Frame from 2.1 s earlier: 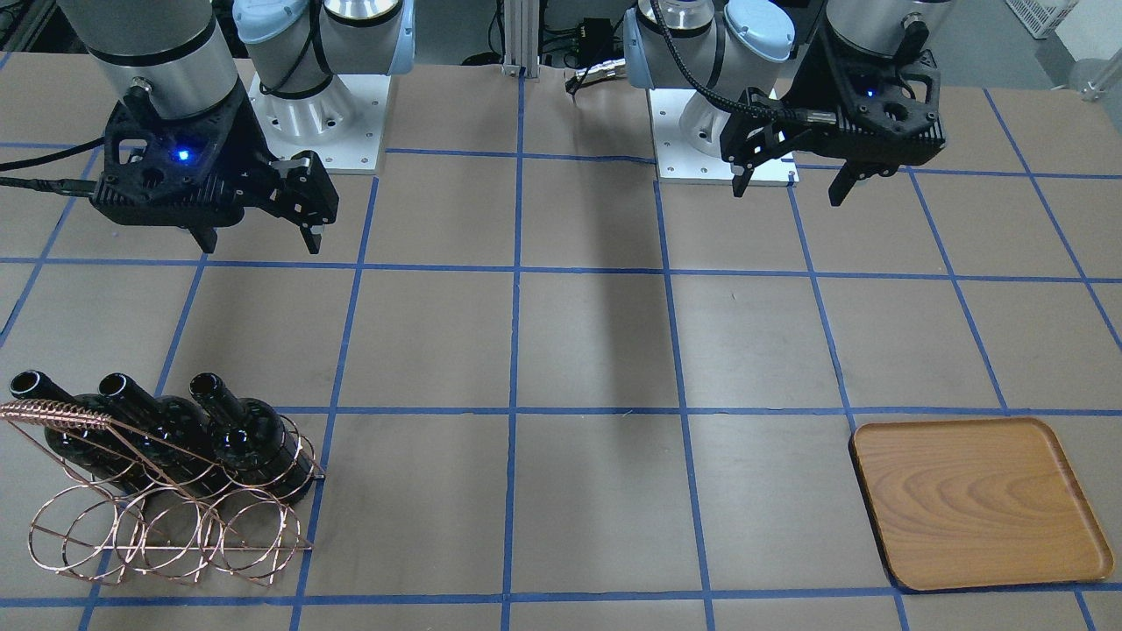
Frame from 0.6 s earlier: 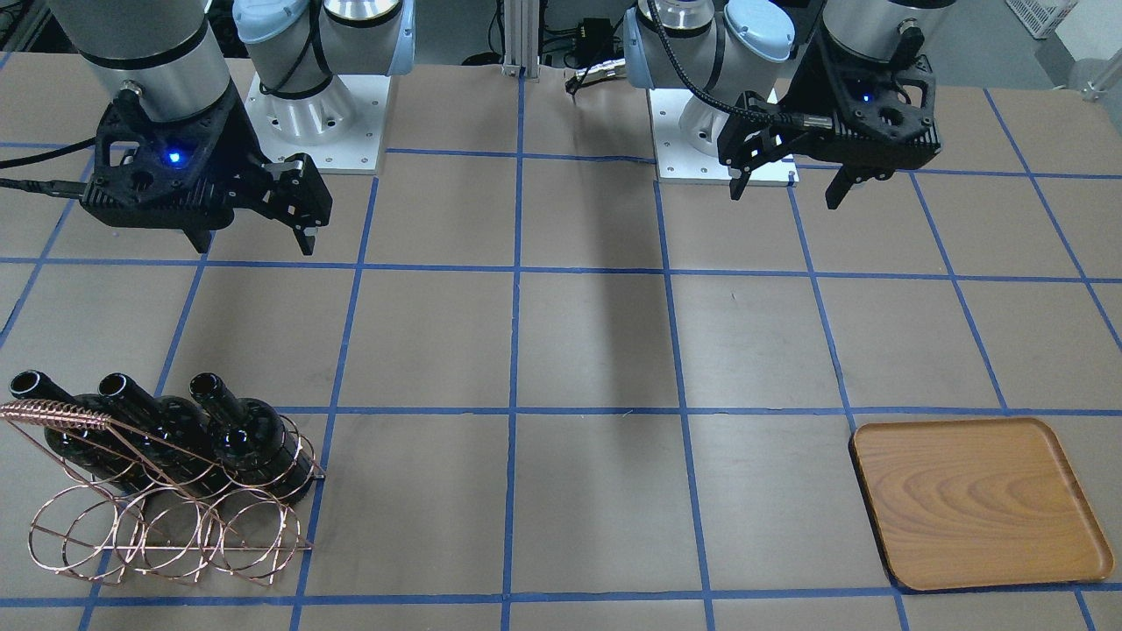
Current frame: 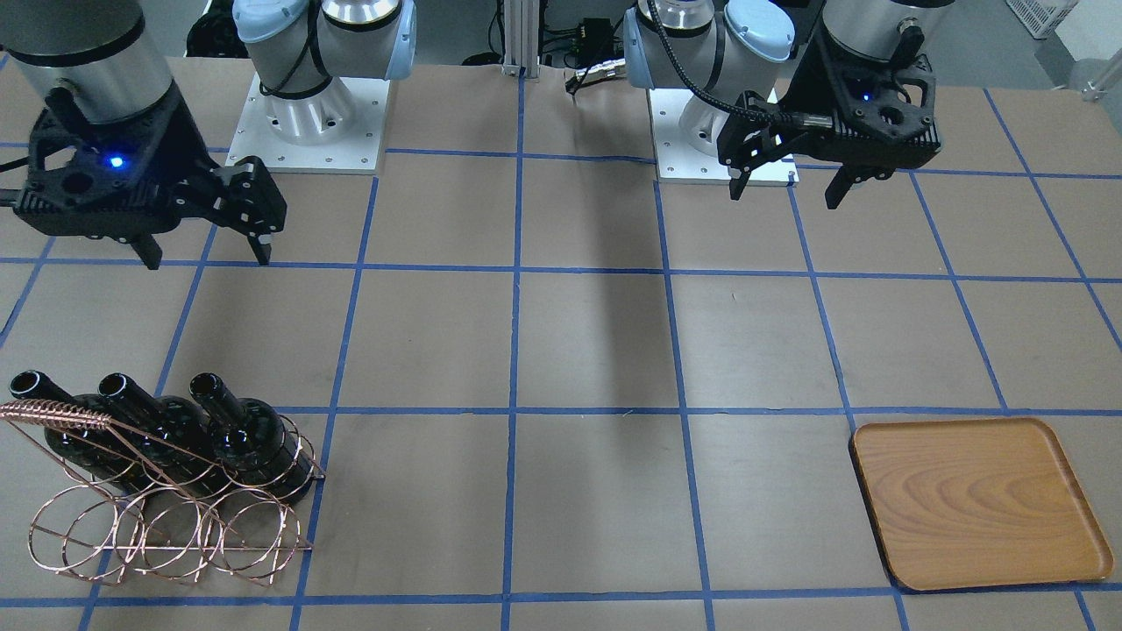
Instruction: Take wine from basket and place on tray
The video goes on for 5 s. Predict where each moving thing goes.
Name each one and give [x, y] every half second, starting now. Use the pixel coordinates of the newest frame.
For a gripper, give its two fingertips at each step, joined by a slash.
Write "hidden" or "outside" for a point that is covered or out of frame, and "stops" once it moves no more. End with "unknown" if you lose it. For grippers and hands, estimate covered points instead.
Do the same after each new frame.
robot's right gripper: [268, 260]/[167, 262] [183, 295]/[72, 309] [157, 342]/[60, 361] [172, 373]/[89, 392] [166, 386]/[89, 397] [166, 391]/[93, 400] [170, 389]/[103, 397] [161, 397]/[112, 402] [166, 405]/[117, 411] stops

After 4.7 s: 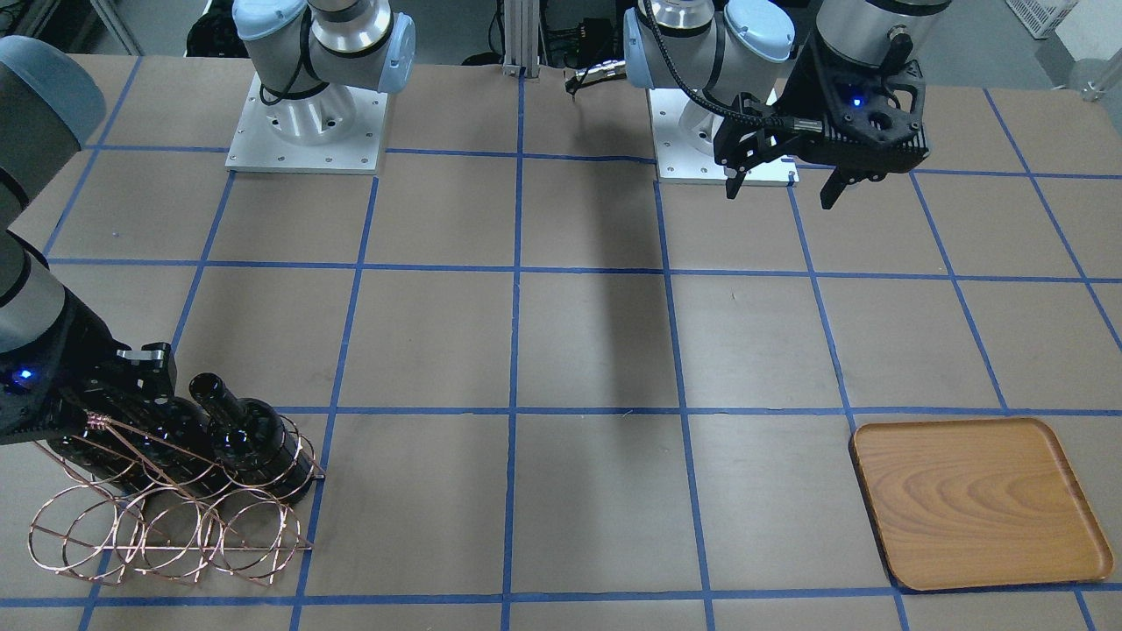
dark wine bottle: [172, 436] [172, 435] [169, 430] [157, 413] [173, 377] [203, 333] [247, 297] [366, 312] [486, 327] [566, 336] [574, 336]
robot's right gripper: [167, 409]/[121, 415] [160, 409]/[128, 414] [153, 407]/[121, 411] [128, 386]/[93, 392] [138, 314]/[102, 320] [145, 250]/[108, 255] [235, 232]/[200, 234] [412, 269]/[381, 267] [545, 291]/[518, 287] [592, 292]/[567, 287] [603, 287]/[578, 282]

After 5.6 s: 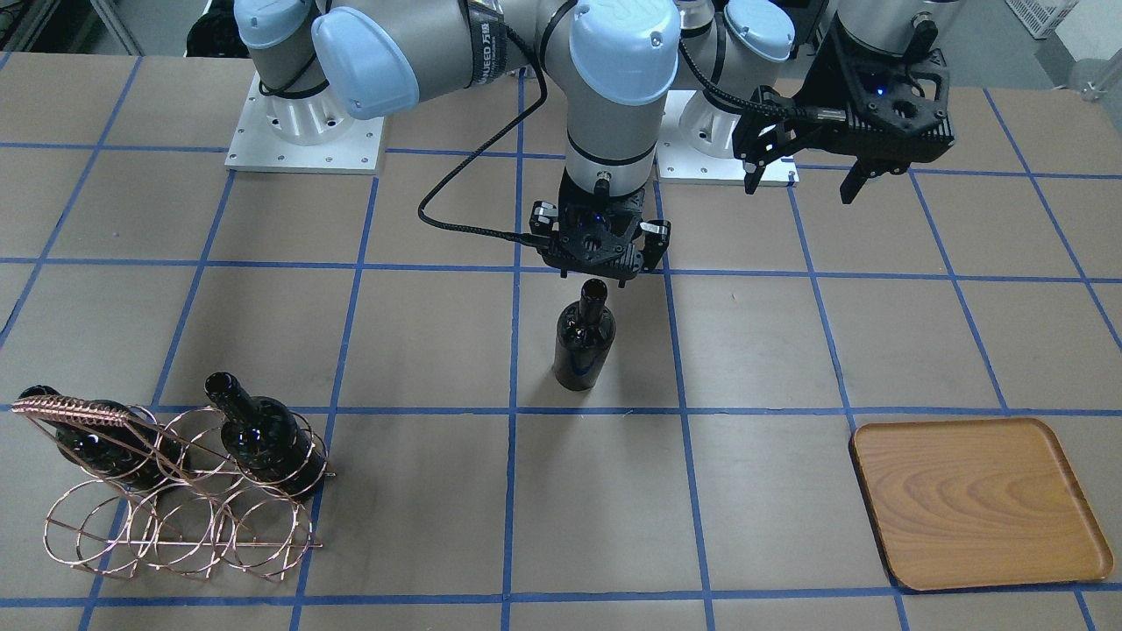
robot's left gripper: [838, 198]/[751, 190] [837, 199]/[750, 190] [801, 208]/[717, 204] [707, 233]/[624, 228] [650, 257]/[571, 251] [641, 280]/[565, 273] [637, 289]/[565, 283] [625, 301]/[569, 297] [617, 302]/[573, 298] stops
robot's right gripper: [613, 284]/[567, 275] [580, 274]/[499, 263] [408, 294]/[313, 289] [346, 306]/[248, 298] [343, 284]/[246, 282] [355, 276]/[264, 269] stops

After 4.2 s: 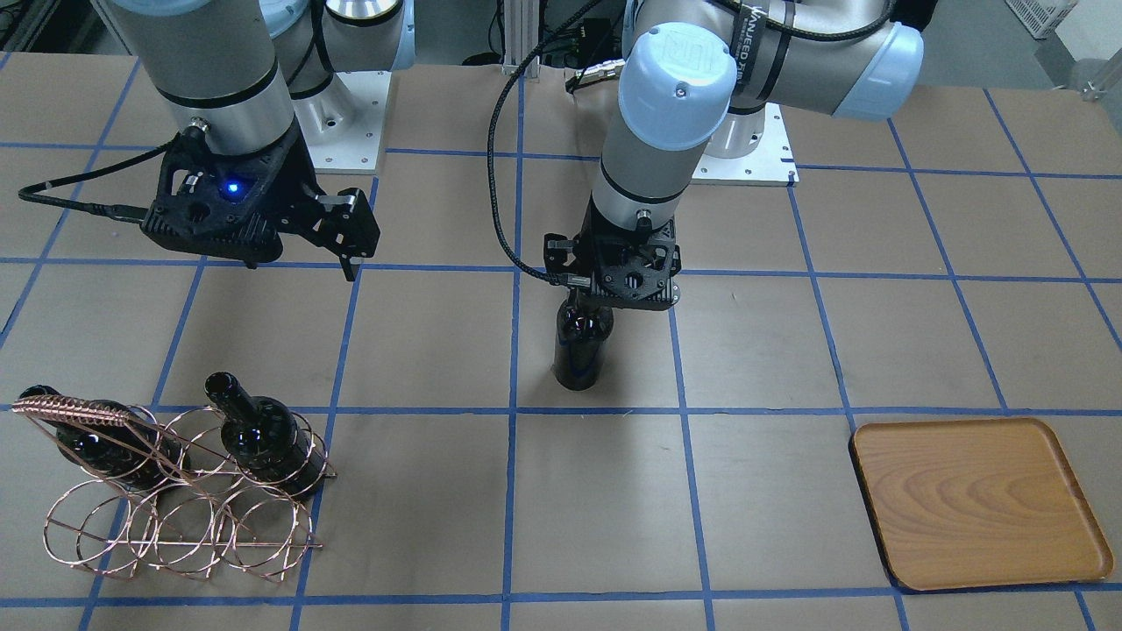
dark wine bottle: [584, 335] [584, 334] [584, 333] [619, 336] [691, 343] [762, 350] [872, 401] [994, 468] [990, 475] stops
robot's left gripper: [618, 301]/[572, 297] [619, 296]/[573, 293] [616, 295]/[576, 292] [609, 294]/[583, 293] [674, 302]/[645, 301] [866, 313]/[836, 310] [1029, 360]/[998, 357] [1064, 432]/[1035, 429] [1056, 442]/[1028, 439] [1076, 435]/[1020, 429] [1094, 386]/[1013, 376]
robot's right gripper: [352, 275]/[262, 263] [352, 275]/[263, 263] [352, 275]/[263, 263] [352, 276]/[262, 264] [351, 278]/[262, 266] [337, 283]/[249, 268] [327, 283]/[238, 267] [317, 283]/[227, 265] [315, 282]/[225, 264] [320, 280]/[230, 263] [324, 279]/[235, 262]

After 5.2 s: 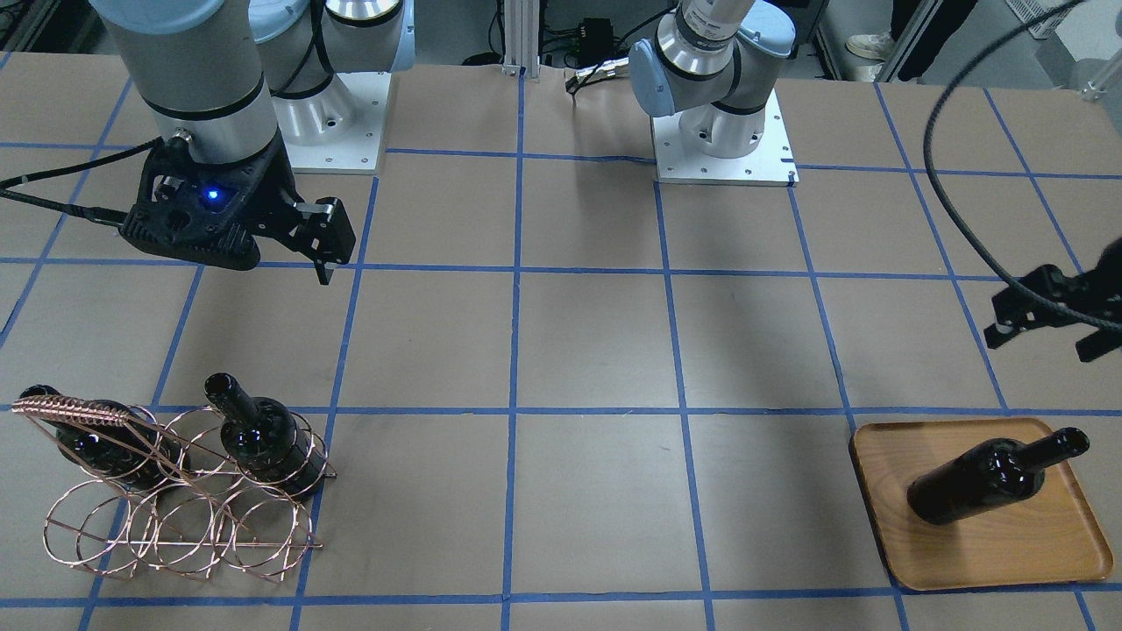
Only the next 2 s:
robot's left gripper: [1075, 355]/[991, 344] [937, 261]/[844, 250] [829, 223]/[740, 215] stops
robot's right gripper: [325, 278]/[236, 262] [326, 280]/[237, 264] [364, 270]/[278, 261] stops

